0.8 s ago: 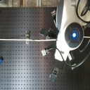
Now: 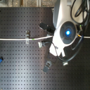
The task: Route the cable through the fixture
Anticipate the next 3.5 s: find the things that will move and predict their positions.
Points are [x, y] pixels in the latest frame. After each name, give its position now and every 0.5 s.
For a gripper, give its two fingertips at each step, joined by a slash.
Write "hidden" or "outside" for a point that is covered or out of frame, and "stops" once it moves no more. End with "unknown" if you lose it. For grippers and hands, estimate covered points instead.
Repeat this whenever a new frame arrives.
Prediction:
white cable with colored marks: [45, 37] [45, 36] [46, 32] [46, 29] [46, 31] [45, 33] stops
robot's right gripper: [57, 39]/[58, 38] [55, 38]/[55, 37] [51, 32]/[52, 31] [50, 32]/[51, 31] [47, 32]/[48, 32] [45, 33]/[46, 33] [46, 33]/[47, 32] [47, 30]/[48, 30]

